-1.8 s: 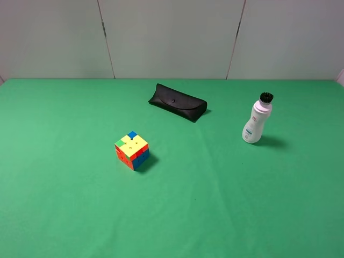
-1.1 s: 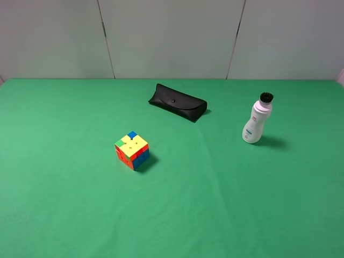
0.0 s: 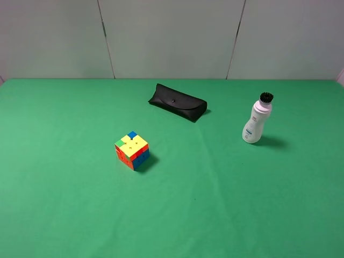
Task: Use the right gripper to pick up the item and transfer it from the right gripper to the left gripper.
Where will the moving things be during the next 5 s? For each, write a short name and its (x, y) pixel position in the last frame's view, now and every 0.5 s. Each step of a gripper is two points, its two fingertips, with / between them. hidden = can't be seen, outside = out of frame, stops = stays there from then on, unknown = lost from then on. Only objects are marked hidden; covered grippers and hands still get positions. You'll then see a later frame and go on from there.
white bottle with black brush cap: (257, 120) (257, 120) (257, 120) (257, 120) (257, 120) (257, 120) (257, 120) (256, 119) (255, 102) (241, 99) (222, 103)
right gripper: outside outside (287, 88)/(340, 91) (257, 94)/(301, 94) (241, 107)/(281, 108) (237, 118)/(276, 119) (240, 121)/(272, 122) (246, 121)/(268, 121) (246, 102)/(265, 104) (233, 96)/(250, 103) (218, 98)/(231, 107)

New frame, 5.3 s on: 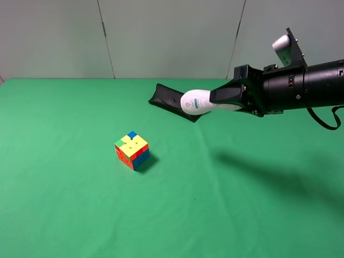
white bottle with black brush cap: (214, 101) (211, 100) (208, 99) (207, 101) (207, 103) (207, 106) stops
left gripper: outside outside outside outside (0, 118)/(7, 167) (66, 80)/(78, 128) (136, 64)/(132, 116) (178, 77)/(173, 128) (190, 84)/(186, 131) (201, 87)/(199, 132) (209, 84)/(207, 131)
right gripper: (210, 97)/(222, 105) (208, 95)/(219, 105) (205, 93)/(216, 105) (204, 95)/(215, 107) (204, 97)/(216, 109) (204, 101)/(215, 111) stops

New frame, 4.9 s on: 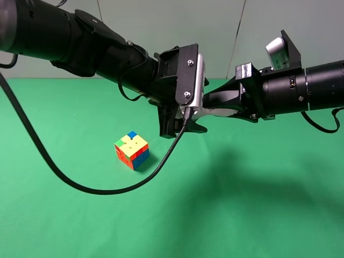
left gripper: (209, 83)/(207, 131) (209, 85)/(209, 131) (209, 94)/(210, 125) (209, 97)/(210, 123) (207, 98)/(209, 120) stops
right gripper: (203, 101)/(214, 112) (203, 101)/(214, 112) (203, 100)/(214, 111) (203, 100)/(214, 111) (204, 90)/(224, 110) (214, 72)/(245, 92) (239, 51)/(274, 69) (245, 61)/(282, 76) outside outside outside

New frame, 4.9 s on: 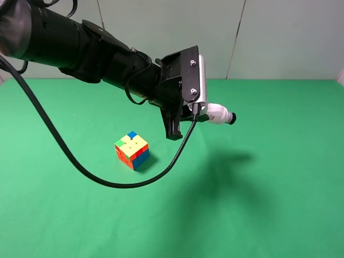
white bottle with black brush cap: (205, 110) (205, 110) (205, 110) (205, 110) (195, 106) (178, 97) (153, 90) (115, 90) (78, 93) (68, 98) (76, 110)
left gripper: (207, 99)/(209, 118) (207, 99)/(209, 118) (207, 99)/(209, 118) (207, 99)/(209, 118) (197, 96)/(200, 112) (177, 91)/(184, 103) (150, 86)/(161, 94) (111, 86)/(126, 92) (73, 89)/(90, 94) (63, 93)/(81, 97) (71, 106)/(89, 109)

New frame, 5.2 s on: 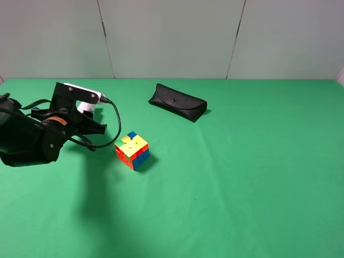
white bottle with black brush cap: (79, 116) (81, 118) (77, 121) stops
left gripper: (74, 111)/(92, 114) (66, 110)/(100, 116) (44, 94)/(100, 106) (37, 70)/(96, 90) (43, 79)/(93, 96) (42, 92)/(87, 110) (14, 101)/(47, 120) (0, 108)/(13, 125) outside outside outside

